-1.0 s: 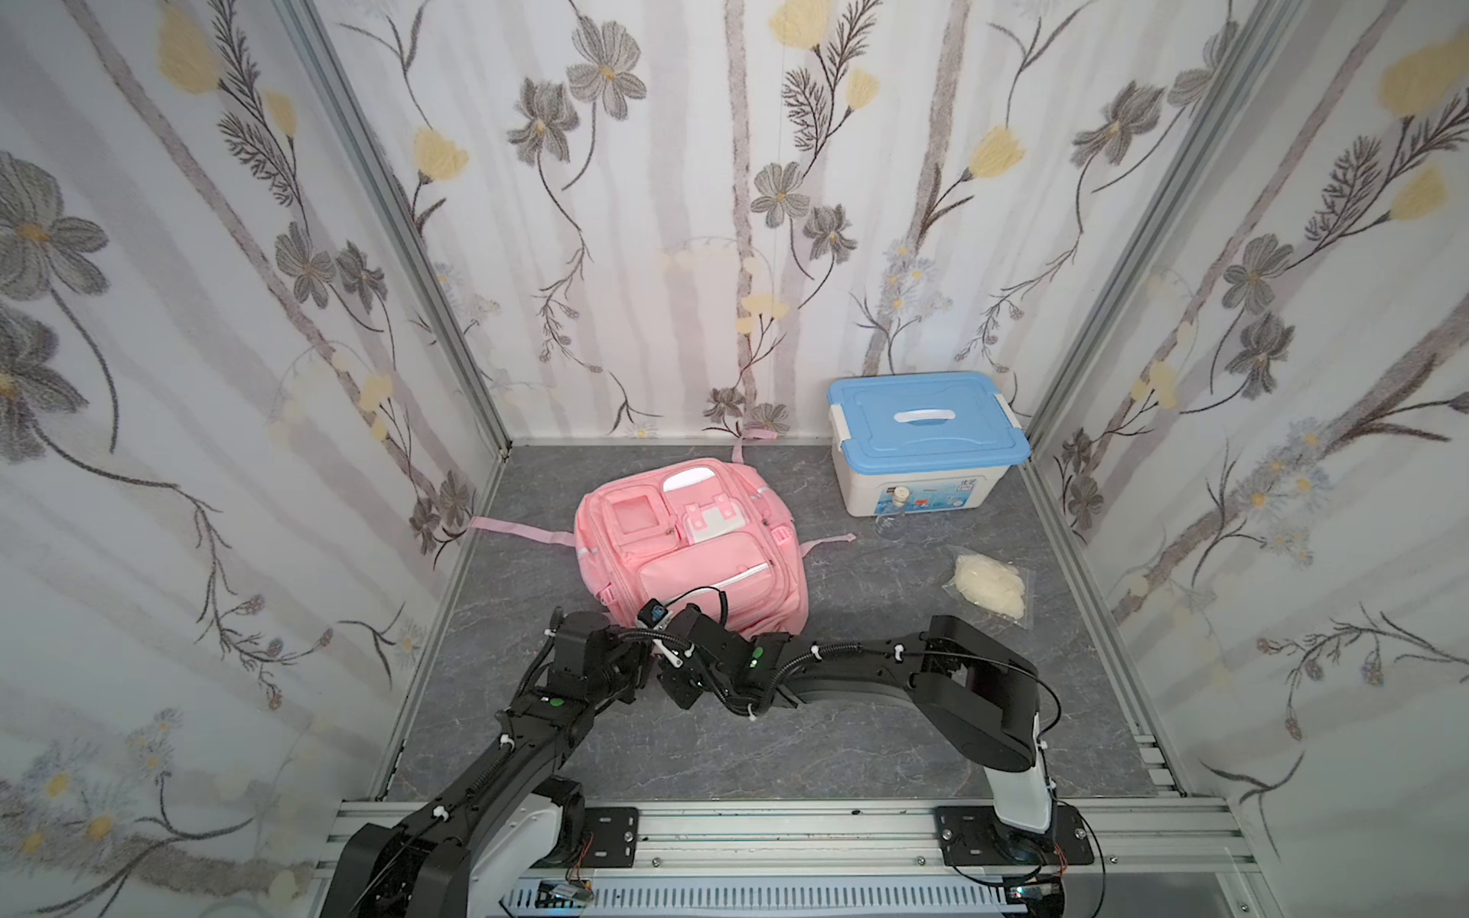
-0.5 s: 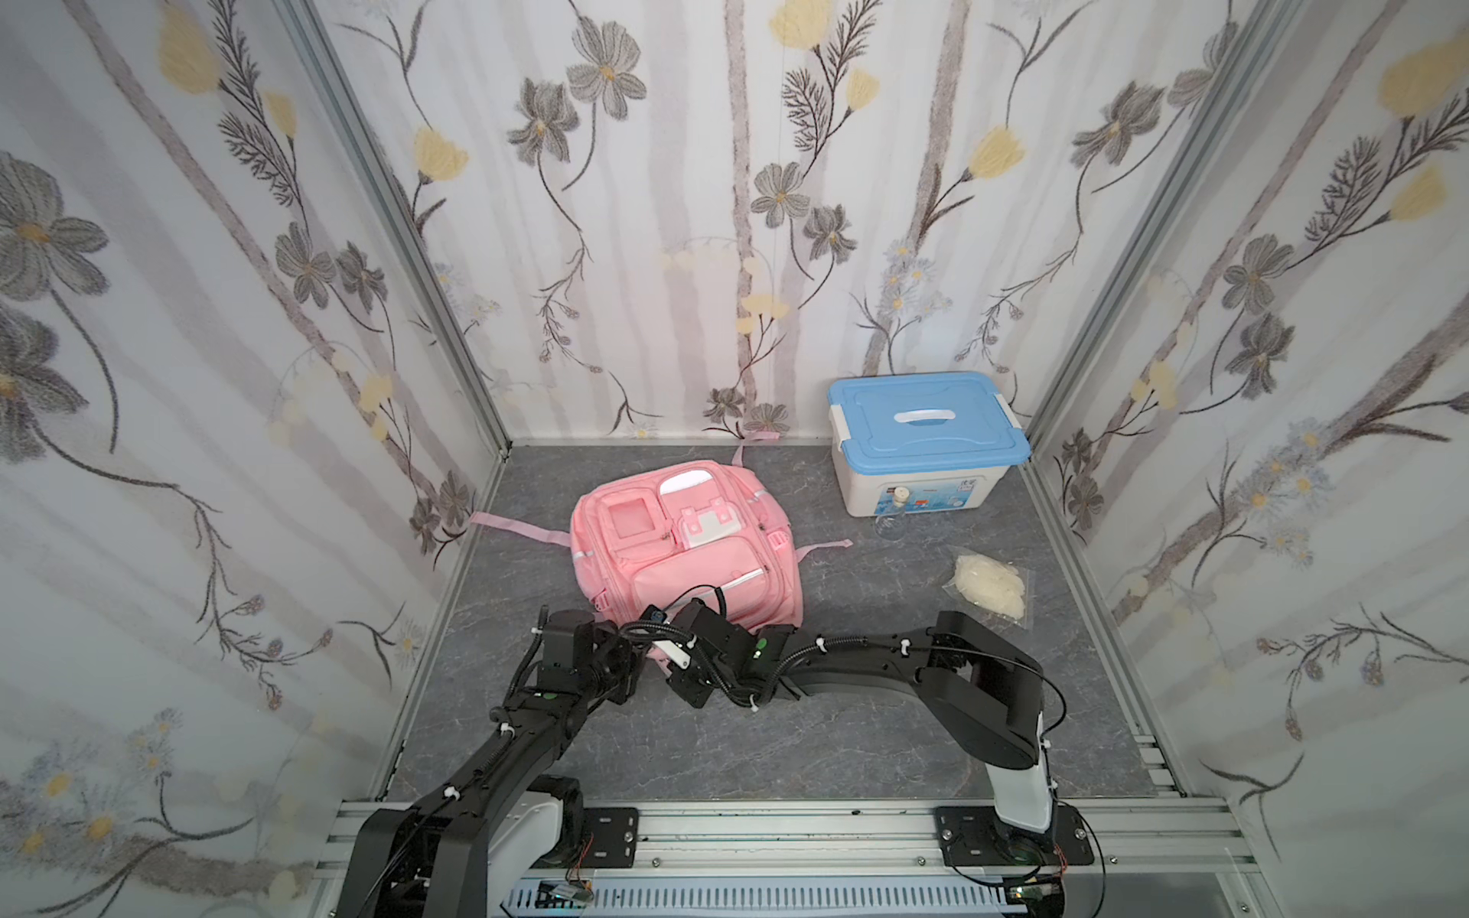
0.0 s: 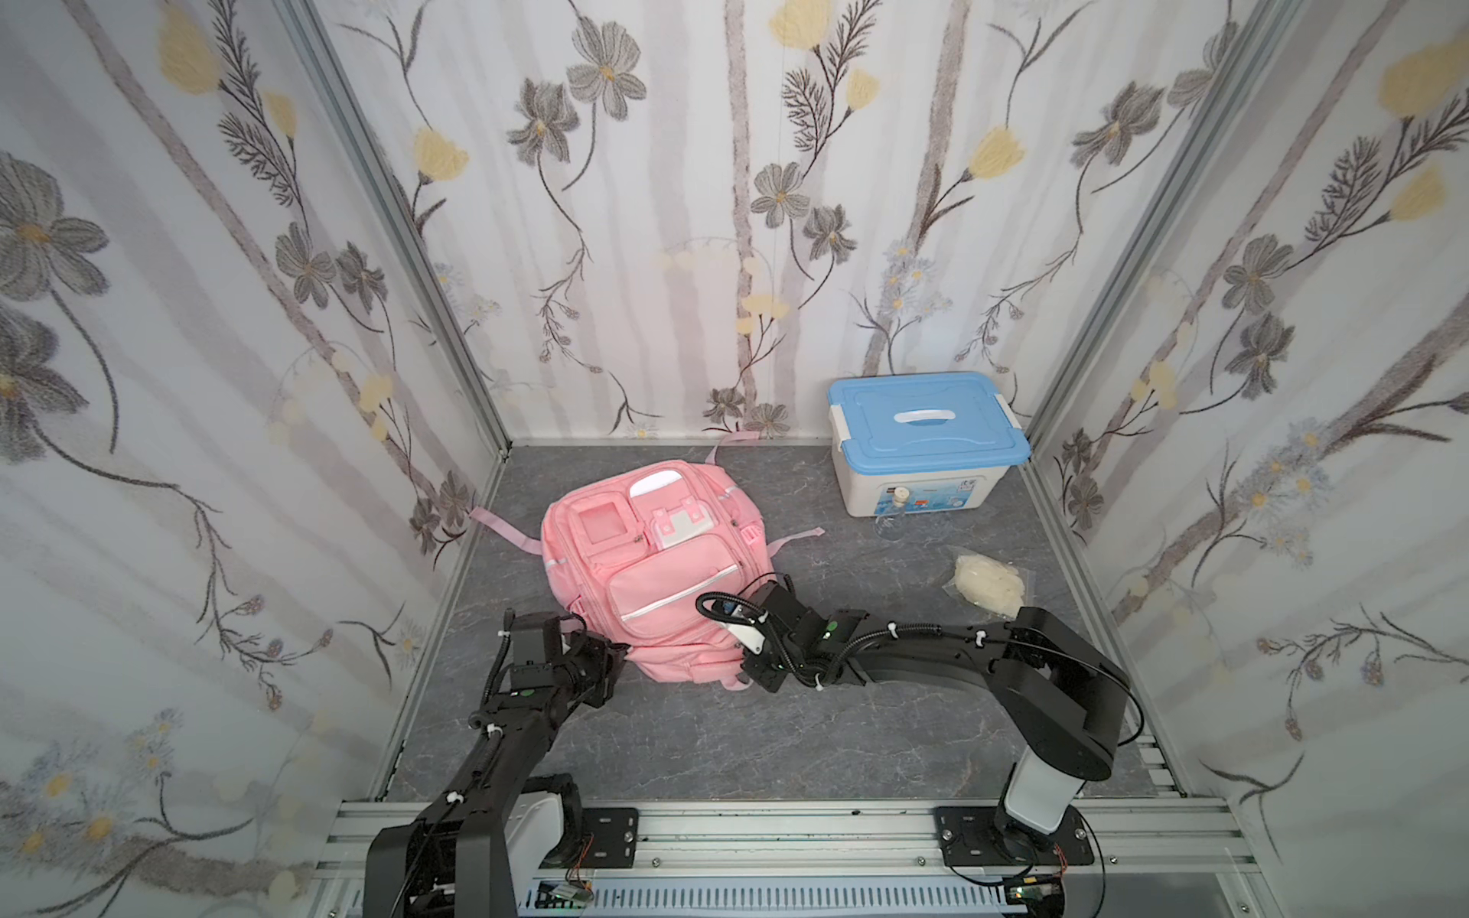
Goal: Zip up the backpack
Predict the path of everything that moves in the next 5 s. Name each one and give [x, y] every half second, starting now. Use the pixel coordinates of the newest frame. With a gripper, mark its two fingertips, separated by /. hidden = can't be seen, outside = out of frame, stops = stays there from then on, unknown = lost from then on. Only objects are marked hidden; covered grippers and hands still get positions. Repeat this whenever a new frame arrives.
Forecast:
robot's left gripper: [624, 648]/[625, 645] [596, 647]/[596, 644] [555, 621]/[565, 573] [640, 691]/[645, 653] [671, 691]/[681, 656] [686, 668]/[686, 666] [659, 673]/[659, 673] [657, 680]/[657, 679] [657, 679]/[657, 678] [663, 671]/[663, 670] [672, 658]/[672, 657]
robot's right gripper: [750, 653]/[751, 651] [762, 621]/[763, 619] [734, 668]/[736, 666] [724, 673]/[725, 670] [722, 668]/[723, 666] [726, 667]/[728, 664] [760, 637]/[761, 635] [767, 623]/[769, 621] [778, 595]/[780, 593] [775, 582]/[777, 580] [771, 563]/[773, 560]

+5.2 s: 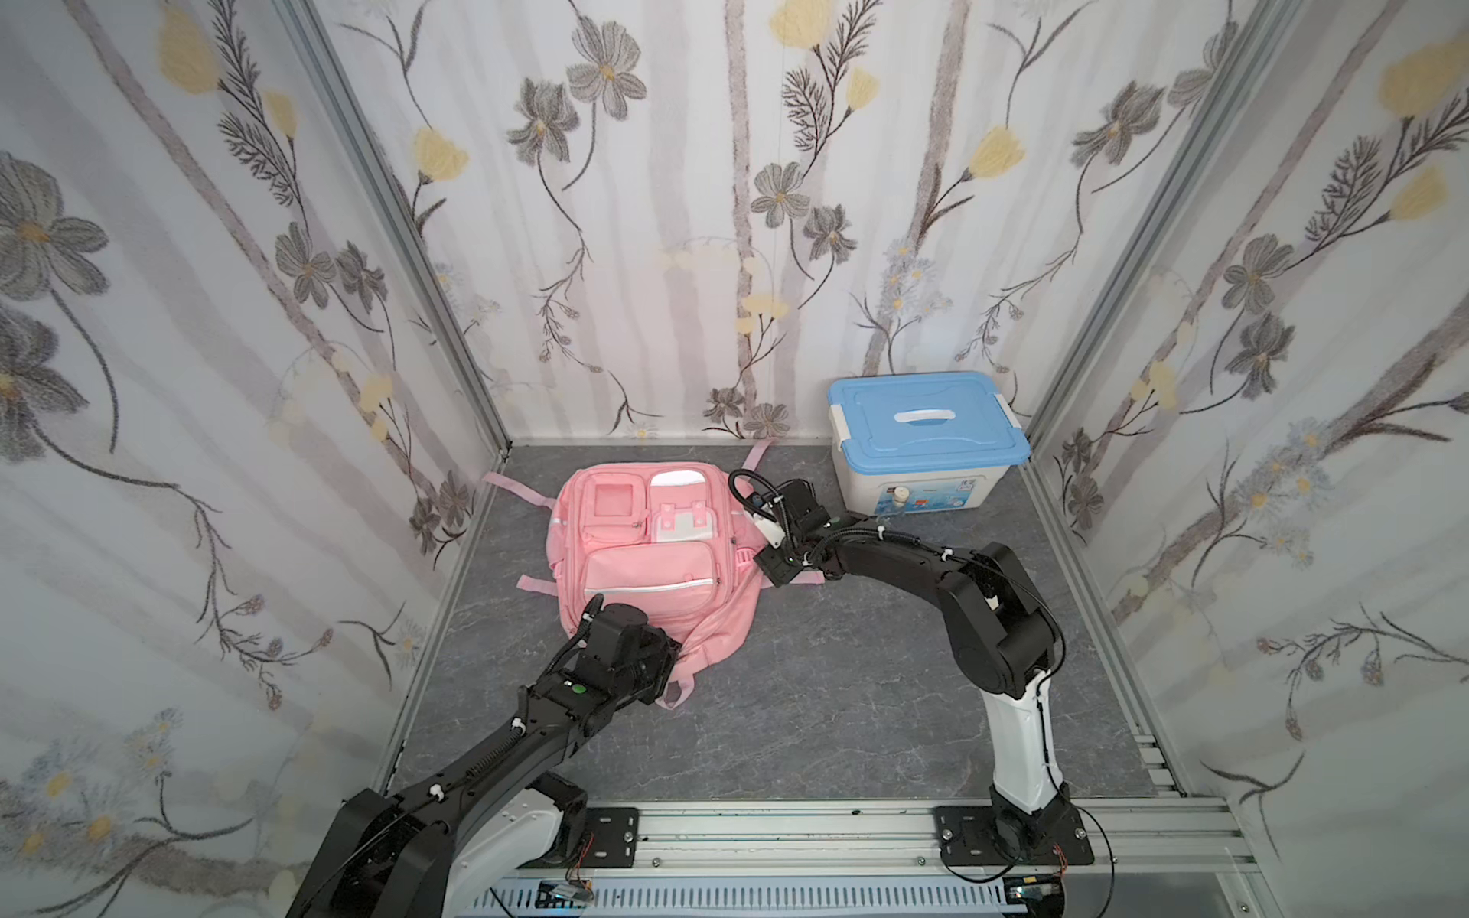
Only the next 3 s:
robot's left gripper: [678, 647]/[679, 644] [694, 617]/[724, 575] [602, 546]/[662, 540] [548, 572]/[604, 567] [548, 572]/[599, 561] [575, 566]/[625, 562] [571, 565]/[622, 561]
robot's right gripper: [762, 565]/[789, 541] [777, 562]/[818, 525] [856, 559]/[906, 527] [933, 565]/[991, 558] [925, 576]/[979, 573] [930, 563]/[985, 563] [930, 563]/[985, 563]

